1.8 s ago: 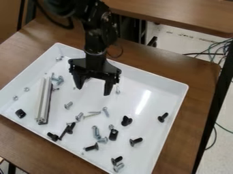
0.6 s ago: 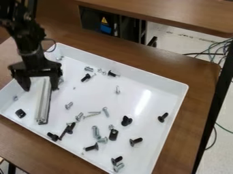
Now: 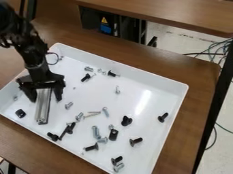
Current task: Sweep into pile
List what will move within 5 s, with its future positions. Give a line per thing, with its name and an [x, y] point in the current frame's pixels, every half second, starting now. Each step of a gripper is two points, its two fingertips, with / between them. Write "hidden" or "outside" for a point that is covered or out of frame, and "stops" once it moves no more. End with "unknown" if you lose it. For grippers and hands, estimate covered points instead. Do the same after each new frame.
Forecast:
aluminum extrusion bar: [44, 100] [43, 101] [38, 99] [37, 92] [40, 83] [46, 71] [47, 68] [62, 73] [94, 89] [103, 103] [95, 97]
black socket head bolt: [86, 78] [86, 78] [86, 78] [86, 78] [86, 78] [86, 78] [86, 78] [86, 78] hidden hidden [127, 102]
black button head screw: [112, 74] [112, 74] [112, 74] [112, 74] [112, 74] [112, 74] [112, 74] [113, 74] [122, 77] [126, 79] [127, 79]
black countersunk screw: [136, 142] [136, 142] [136, 142] [136, 141] [135, 139] [134, 135] [134, 135] [135, 138] stops
silver button head screw: [103, 140] [103, 140] [103, 140] [103, 140] [103, 140] [103, 140] [103, 140] [103, 140] [103, 140] [103, 140] [104, 147]
small silver bolt: [89, 69] [89, 69] [89, 69] [89, 69] [89, 69] [89, 69] [89, 69] [89, 69] hidden [135, 94] [135, 94]
silver bolt: [106, 112] [106, 112] [106, 112] [106, 112] [106, 112] [106, 112] [106, 112] [106, 112] [106, 112] [108, 117] [110, 121]
silver bolt: [96, 132] [96, 132] [96, 132] [96, 132] [96, 132] [96, 132] [96, 132] [96, 132] [96, 132] [96, 132] [96, 137]
long thin brass screw: [91, 116] [91, 116] [91, 116] [91, 116] [91, 116] [91, 116] [91, 116] [91, 116] [91, 116] [94, 124] [95, 130]
black robot gripper: [34, 102]/[59, 101] [35, 104]/[51, 104] [30, 100]/[46, 102] [30, 95]/[44, 96] [33, 86]/[46, 88] [40, 73]/[52, 77] [41, 68]/[53, 73] [58, 71]/[69, 77] [90, 88]/[100, 94] [100, 99]/[111, 107] [91, 91]/[104, 100]

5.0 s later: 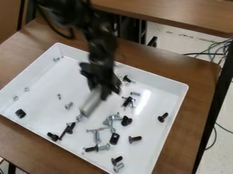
aluminum extrusion bar: [95, 97] [72, 96] [48, 94] [35, 95] [63, 107] [102, 105] [122, 103] [124, 109] [127, 116] [93, 88] [51, 83]
black T-slot nut: [21, 114] [21, 114] [20, 115] [23, 118] [35, 129] [39, 126] stops
black T-slot nut: [115, 139] [115, 139] [115, 139] [115, 139] [115, 139] [115, 140] [115, 141] [114, 144] [112, 147] stops
black socket head bolt: [127, 102] [127, 102] [127, 102] [127, 102] [127, 102] [127, 102] [137, 101] hidden hidden [137, 112] [126, 111]
black button head screw: [127, 79] [127, 79] [127, 79] [127, 79] [127, 79] [127, 79] hidden hidden hidden [128, 86] [130, 89]
black countersunk screw: [135, 139] [135, 139] [135, 139] [135, 139] [135, 139] [135, 139] [135, 139] [135, 140] [136, 141] [138, 145] [137, 144]
black countersunk screw: [71, 128] [71, 128] [71, 128] [71, 128] [71, 128] [93, 128] [98, 128] stops
long black screw: [64, 133] [64, 133] [64, 133] [64, 133] [64, 133] [88, 141] [92, 142] stops
short black screw: [125, 121] [125, 121] [125, 121] [125, 121] [125, 121] [125, 121] [130, 122] [133, 127] [135, 131] stops
short black screw: [129, 121] [129, 121] [129, 121] [129, 121] [129, 121] [136, 118] [144, 107] [149, 115] [153, 122] stops
silver button head screw: [68, 105] [68, 105] [68, 105] [68, 105] hidden [118, 114] [130, 113] hidden hidden [128, 123] [123, 119]
silver button head screw: [79, 117] [79, 117] [79, 117] [79, 117] [79, 117] [112, 124] [126, 126] [128, 131] [130, 136] [129, 137] [129, 137]
silver button head screw: [104, 147] [103, 152] [101, 156] [99, 160] stops
small silver bolt: [135, 94] [135, 94] [135, 94] [135, 94] [135, 94] [135, 94] hidden hidden [153, 95] stops
silver bolt: [110, 121] [110, 121] [110, 121] [110, 121] [110, 121] [121, 123] [134, 114] [138, 120] [143, 125] stops
long thin brass screw: [95, 130] [95, 130] [95, 130] [95, 130] [95, 130] [107, 131] [111, 130] [111, 133] [110, 135] stops
black robot gripper: [91, 91]/[104, 100] [67, 91]/[80, 98] [42, 90]/[56, 96] [28, 93]/[43, 97] [56, 107]/[70, 111] [95, 105]/[109, 108] [115, 103]/[129, 106] [118, 108]/[131, 113] [122, 113]/[134, 120] [87, 86]/[100, 91] [45, 81]/[58, 87]

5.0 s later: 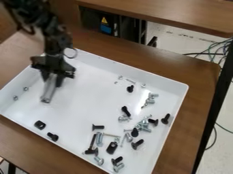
aluminum extrusion bar: [51, 83] [46, 75] [46, 69] [47, 70] [73, 80] [96, 93] [120, 107] [125, 111] [119, 110] [88, 95] [62, 92]
black T-slot nut: [112, 148] [112, 148] [112, 148] [112, 148] [112, 148] [112, 148] [112, 148] [111, 149] [110, 152] stops
black socket head bolt: [126, 111] [125, 112] [125, 112] [125, 112] [125, 112] [129, 116] [134, 120] [137, 124] [137, 128] stops
black button head screw: [130, 89] [128, 87] [126, 83] [127, 81] [127, 81] hidden hidden hidden [157, 105] stops
black countersunk screw: [137, 144] [136, 143] [136, 142] [136, 142] [136, 142] [136, 142] [136, 142] [140, 145] [145, 148] [149, 150] [149, 150]
short black screw: [135, 133] [135, 133] [135, 133] [135, 133] [135, 133] [135, 133] [135, 133] [135, 136] [136, 140] stops
silver button head screw: [123, 119] [124, 121] [125, 122] [125, 122] [125, 122] [127, 124] [129, 126] [129, 130] [129, 135] [129, 137] [129, 137]
silver button head screw: [129, 137] [129, 137] [129, 137] [129, 137] [129, 137] [128, 137] [128, 136] [126, 139] [124, 145] [123, 147] [123, 147]
small silver bolt: [153, 95] [153, 95] [153, 95] [153, 95] [153, 95] hidden hidden hidden [158, 97] stops
silver bolt: [143, 125] [143, 125] [143, 125] [143, 125] [143, 125] [144, 126] [145, 126] [146, 128] [148, 129] stops
black robot gripper: [45, 81]/[58, 87] [40, 75]/[52, 79] [41, 69]/[53, 74] [43, 67]/[55, 73] [69, 77]/[80, 84] [92, 90]/[104, 97] [116, 103]/[128, 111] [121, 106]/[133, 115] [115, 104]/[127, 112] [81, 93]/[95, 97] [52, 94]/[70, 95]

